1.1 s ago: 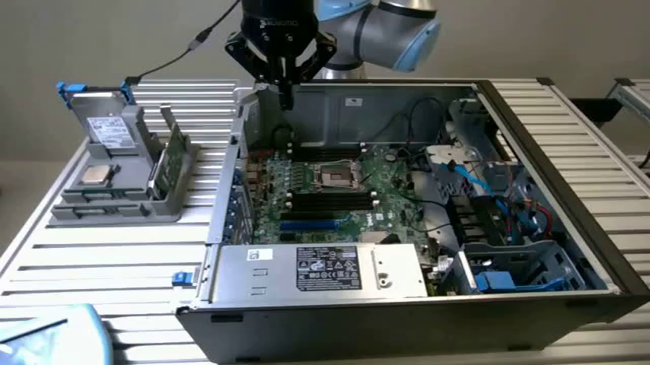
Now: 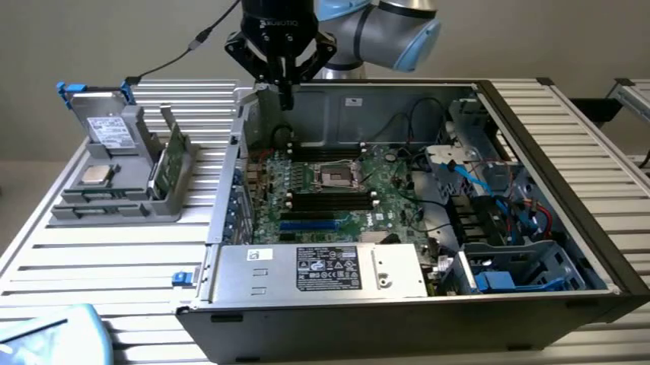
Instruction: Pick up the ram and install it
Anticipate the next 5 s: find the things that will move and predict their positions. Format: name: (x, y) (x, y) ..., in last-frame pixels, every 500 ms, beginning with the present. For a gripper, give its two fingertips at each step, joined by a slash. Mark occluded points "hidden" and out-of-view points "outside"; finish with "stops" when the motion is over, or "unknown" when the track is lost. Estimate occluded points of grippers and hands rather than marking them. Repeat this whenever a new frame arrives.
gripper: (288, 105)/(287, 105) (285, 105)/(285, 105) (275, 105)/(275, 105) (259, 106)/(259, 106) (242, 106)/(242, 106) (225, 106)/(225, 106) (208, 106)/(207, 106) (190, 106)/(190, 106) (173, 107)/(172, 107) (157, 107)/(157, 107) (143, 108)/(142, 107)

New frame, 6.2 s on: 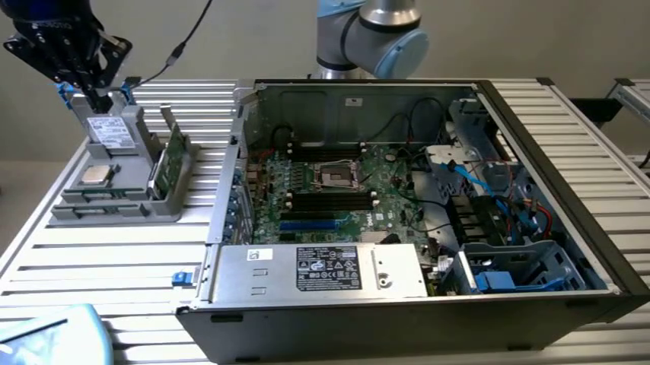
gripper: (105, 108)/(105, 107) (90, 108)/(90, 108) (76, 111)/(76, 111) (59, 115)/(58, 115) (43, 118)/(43, 118) stops

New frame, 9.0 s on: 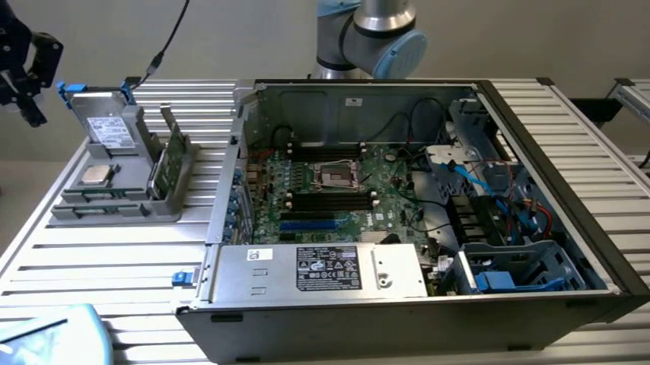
gripper: (37, 120)/(36, 120) (38, 120)/(37, 120) (39, 121)/(39, 121) (39, 122)/(39, 122) (39, 122)/(39, 123) (39, 123)/(38, 123) (40, 124)/(40, 124) (47, 124)/(46, 124) stops

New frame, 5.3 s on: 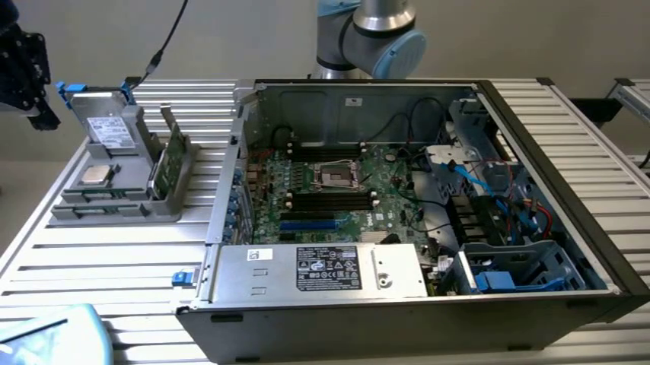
gripper: (49, 125)/(49, 125) (50, 125)/(49, 125) (50, 125)/(50, 125) (50, 125)/(50, 125) (51, 123)/(49, 127) (53, 118)/(46, 131) (53, 118)/(46, 131) (53, 118)/(46, 131) (55, 120)/(47, 133) (58, 123)/(51, 137) (62, 128)/(55, 141)

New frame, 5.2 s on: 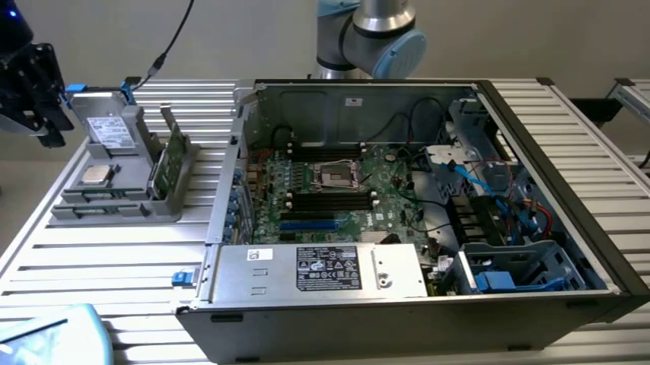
gripper: (64, 130)/(56, 143) (69, 134)/(60, 148) (74, 138)/(65, 152) (77, 142)/(67, 156) (80, 146)/(70, 160) (82, 150)/(72, 163) (84, 153)/(74, 167) (84, 155)/(74, 169) (85, 159)/(76, 173) (88, 163)/(79, 177) (90, 167)/(82, 181)

